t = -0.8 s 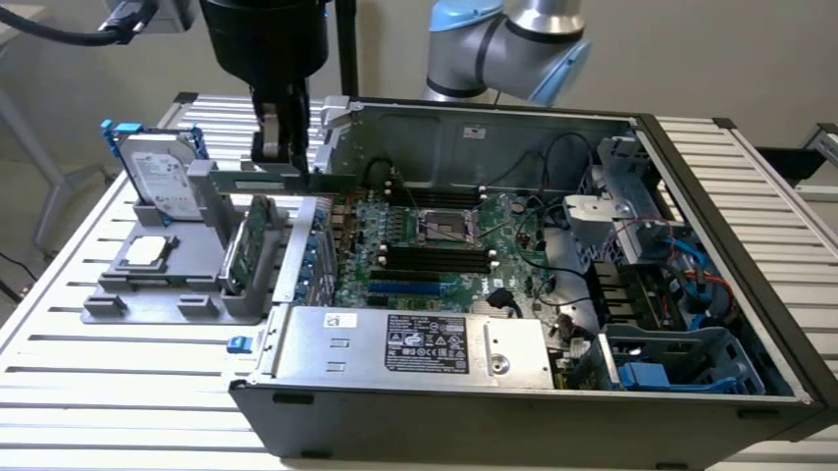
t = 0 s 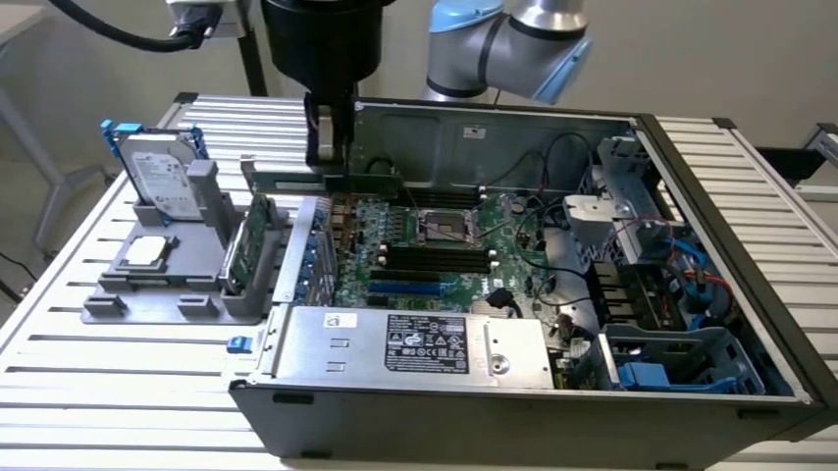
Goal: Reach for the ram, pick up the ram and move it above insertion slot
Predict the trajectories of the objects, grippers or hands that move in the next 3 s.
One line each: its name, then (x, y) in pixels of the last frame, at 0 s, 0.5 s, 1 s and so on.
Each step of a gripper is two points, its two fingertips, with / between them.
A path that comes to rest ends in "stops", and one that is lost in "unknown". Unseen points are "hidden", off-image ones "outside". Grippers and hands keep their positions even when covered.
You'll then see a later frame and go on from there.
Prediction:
green RAM stick: (326, 184) (351, 186) (375, 187) (398, 186) (410, 180) (419, 172) (426, 163)
gripper: (340, 185)/(340, 188) (365, 186)/(365, 189) (389, 189)/(389, 192) (411, 189)/(412, 192) (423, 183)/(424, 185) (431, 174)/(431, 176) (437, 164)/(437, 167)

